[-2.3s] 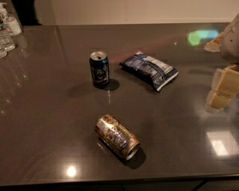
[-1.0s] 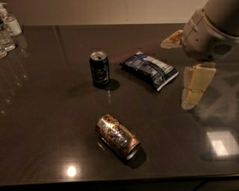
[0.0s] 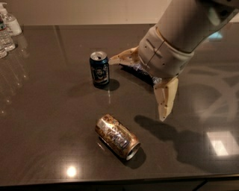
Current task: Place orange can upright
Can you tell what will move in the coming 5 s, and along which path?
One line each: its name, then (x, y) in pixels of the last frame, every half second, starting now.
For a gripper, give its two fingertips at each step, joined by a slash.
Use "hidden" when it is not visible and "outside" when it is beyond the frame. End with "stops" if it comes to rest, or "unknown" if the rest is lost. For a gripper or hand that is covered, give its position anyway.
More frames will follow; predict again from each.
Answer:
robot gripper: (110, 62)/(162, 119) (95, 76)/(159, 122) (85, 91)/(156, 123) (80, 104)/(155, 122) (80, 115)/(155, 119) (84, 119)/(157, 115) (84, 121)/(156, 113) (82, 125)/(153, 113) (81, 135)/(149, 116) (82, 145)/(146, 118) (86, 152)/(148, 119)

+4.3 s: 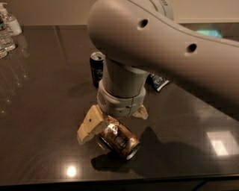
orange can: (117, 137) (117, 137) (117, 137) (117, 137) (117, 137) (117, 136) (116, 134) (117, 123) (121, 112) (119, 102) (118, 98)
robot gripper: (80, 143)/(146, 118) (85, 149)/(147, 118) (89, 156)/(149, 119) (91, 162)/(147, 118) (101, 159)/(141, 126) (110, 154)/(134, 132) (109, 151)/(133, 131) (107, 140)/(134, 122) (107, 122)/(137, 116) (103, 109)/(134, 108) (101, 104)/(133, 105)

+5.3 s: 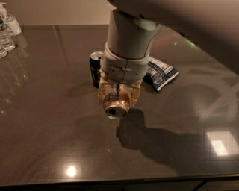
orange can: (117, 98) (120, 96) (126, 92) (132, 85) (135, 71) (139, 63) (145, 63) (144, 64) (143, 67) (139, 72) (131, 81)
robot gripper: (100, 104)/(133, 105) (104, 101)/(135, 105) (109, 95)/(140, 102) (115, 87)/(145, 97) (118, 72)/(146, 85) (122, 63)/(149, 78) (128, 59)/(151, 80) (128, 58)/(150, 81) (127, 57)/(148, 84) (124, 60)/(144, 90) (118, 67)/(136, 100)

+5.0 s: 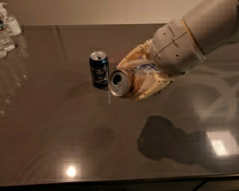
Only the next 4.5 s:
orange can: (131, 81) (128, 91) (127, 96) (126, 98) (126, 99) (128, 104) (129, 107) (131, 113) (131, 116) (130, 120)
robot gripper: (118, 67)/(136, 100) (117, 76)/(134, 108) (119, 80)/(134, 113) (121, 81)/(132, 115) (122, 81)/(130, 117) (125, 84)/(126, 118) (131, 86)/(127, 119) (134, 92)/(129, 124) (134, 96)/(128, 126) (133, 99)/(128, 129)

